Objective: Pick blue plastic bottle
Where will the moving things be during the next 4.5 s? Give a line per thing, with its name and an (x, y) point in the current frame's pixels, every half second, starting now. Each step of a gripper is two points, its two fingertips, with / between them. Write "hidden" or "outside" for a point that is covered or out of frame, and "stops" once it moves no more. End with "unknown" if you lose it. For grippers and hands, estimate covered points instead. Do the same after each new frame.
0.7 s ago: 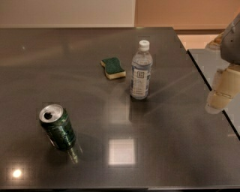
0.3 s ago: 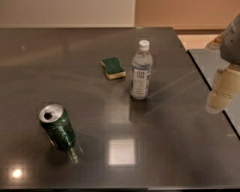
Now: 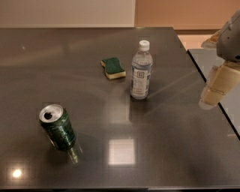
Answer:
clear plastic water bottle: (141, 71) (141, 71) (141, 71) (141, 71) (141, 71) (141, 71) (141, 71) (141, 68) (142, 63) (149, 51)
robot gripper: (204, 106)/(203, 45) (184, 99)/(187, 45) (168, 92)/(173, 44) (154, 87)/(161, 43) (148, 83)/(155, 42) (143, 79)/(150, 44) (138, 74)/(145, 49) (137, 67)/(144, 49) (139, 62)/(146, 43) (146, 51)/(154, 30)

